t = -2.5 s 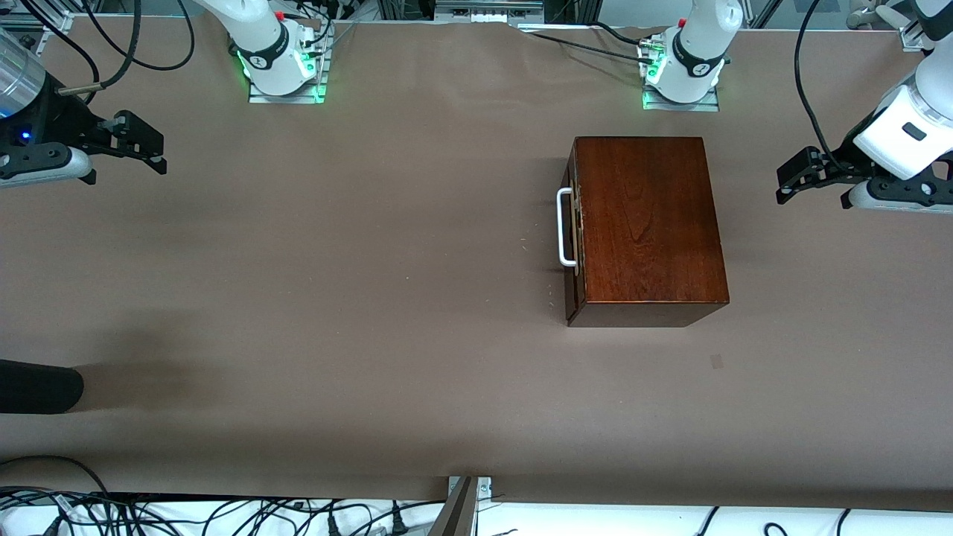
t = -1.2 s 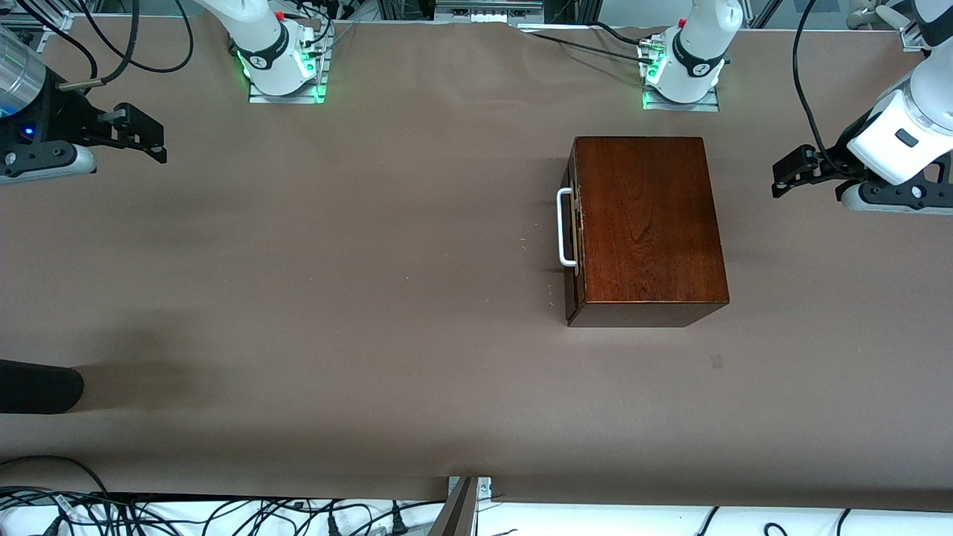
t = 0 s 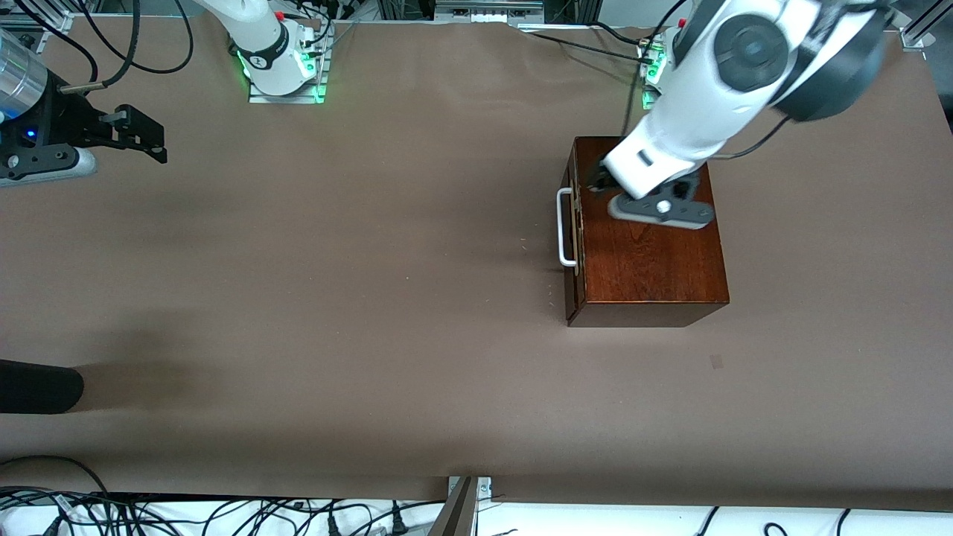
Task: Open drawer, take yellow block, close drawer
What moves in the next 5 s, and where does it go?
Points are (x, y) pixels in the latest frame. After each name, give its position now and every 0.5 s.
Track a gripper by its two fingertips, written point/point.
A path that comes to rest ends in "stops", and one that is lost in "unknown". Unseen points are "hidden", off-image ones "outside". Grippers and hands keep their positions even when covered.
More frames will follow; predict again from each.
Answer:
wooden drawer with white handle: (633, 229) (633, 229) (633, 229) (633, 229) (629, 229) (604, 229) (578, 229) (569, 229) stops
yellow block: hidden hidden hidden hidden hidden (568, 205) (544, 205) (533, 205) stops
robot's left gripper: (596, 193)/(649, 201) (517, 215)/(565, 219) (522, 217)/(566, 217) (527, 222)/(568, 222) (517, 229)/(557, 229) (490, 231)/(531, 230) (465, 233)/(506, 230) (456, 233)/(497, 231) (474, 214)/(521, 212) (594, 244)/(651, 250) (752, 261)/(811, 271)
robot's right gripper: (98, 166)/(162, 158) (98, 163)/(162, 155) (99, 162)/(163, 153) (98, 159)/(162, 151) (98, 157)/(162, 149) (101, 158)/(165, 149) (118, 162)/(180, 152) (138, 163)/(198, 150) (162, 162)/(222, 145) (222, 163)/(276, 135) (362, 184)/(401, 145)

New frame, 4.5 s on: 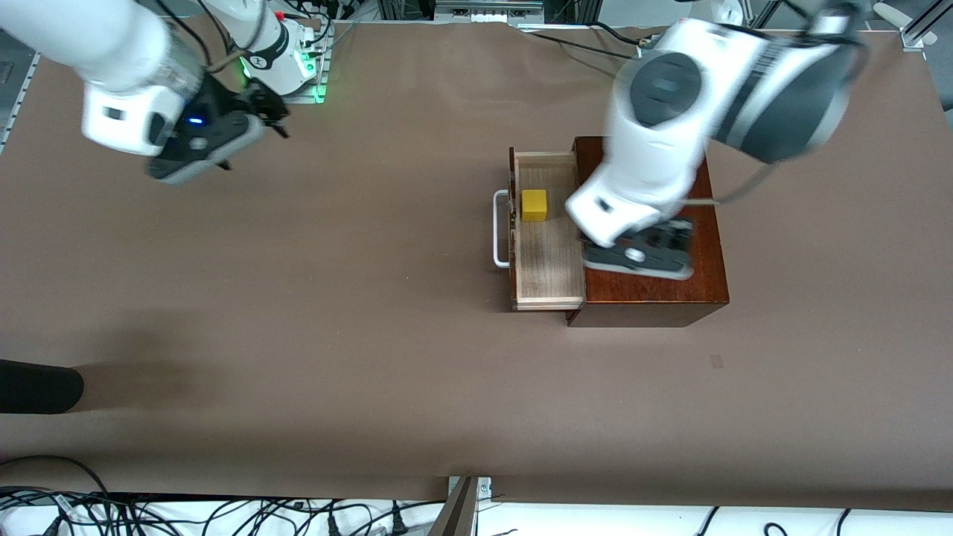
yellow block: (533, 205) (533, 205) (533, 205) (533, 205) (533, 205) (533, 205) (533, 207) (526, 211) (504, 214) (429, 246) (297, 303)
robot's left gripper: (597, 245)/(655, 252) (756, 261)/(815, 271) (804, 217)/(867, 226) (789, 199)/(850, 206) (794, 200)/(855, 207) (792, 200)/(854, 208) stops
robot's right gripper: (225, 163)/(278, 135) (366, 184)/(405, 145) (489, 199)/(504, 158) (529, 202)/(532, 164) (528, 216)/(529, 179) (531, 223)/(531, 187) (531, 227)/(531, 192) (532, 223)/(533, 202) (531, 215)/(533, 193) (405, 269)/(423, 243) (274, 313)/(302, 290)

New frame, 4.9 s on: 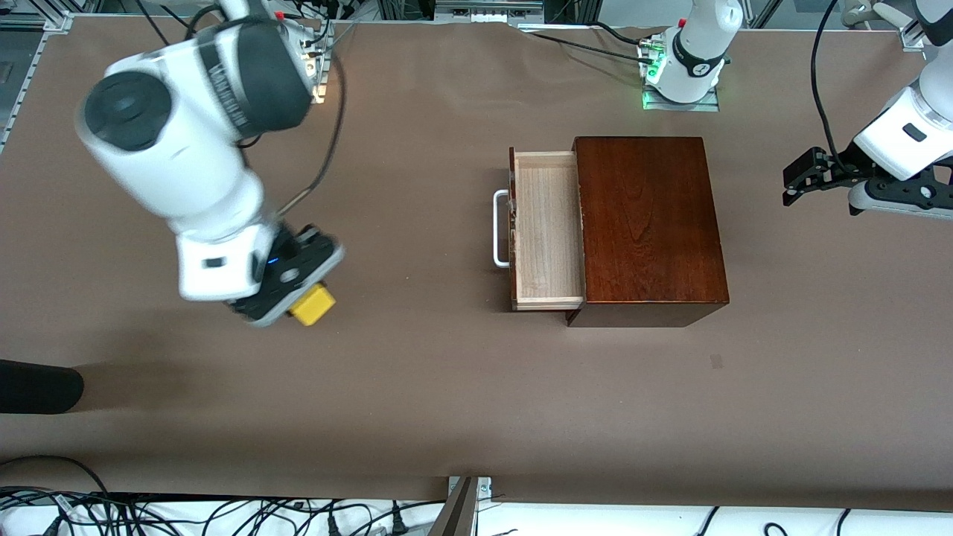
yellow block: (311, 304) (244, 298) (255, 274) (267, 252) stops
robot's left gripper: (787, 200)/(849, 208) (748, 189)/(810, 204) (598, 148)/(642, 182) (508, 170)/(526, 216) (471, 187)/(470, 229) (487, 203)/(483, 244) (500, 207)/(494, 247) stops
robot's right gripper: (295, 310)/(322, 285) (222, 302)/(250, 287) (240, 269)/(264, 264) (255, 252)/(277, 251) (251, 256)/(280, 255) (211, 268)/(256, 266) (146, 236)/(202, 233) (130, 226)/(188, 223) (131, 226)/(190, 222) (124, 223)/(184, 220) (124, 221)/(184, 217)

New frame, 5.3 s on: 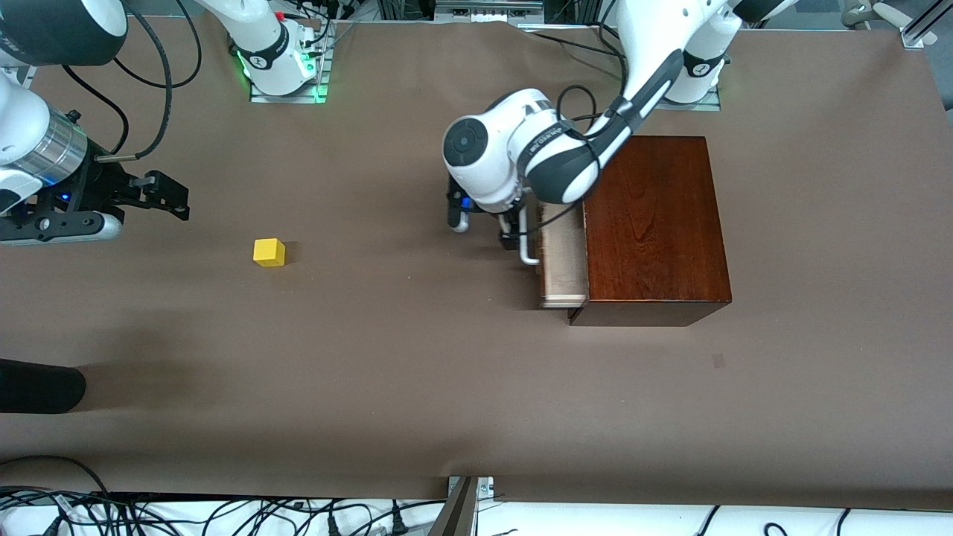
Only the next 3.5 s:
wooden drawer with white handle: (596, 229) (612, 229) (629, 229) stops
robot's left gripper: (518, 200)/(518, 240) (553, 199)/(558, 240) (554, 199)/(560, 240) (555, 183)/(571, 227) (672, 209)/(711, 253) (766, 210)/(824, 241) (790, 203)/(851, 205) (783, 189)/(841, 190)

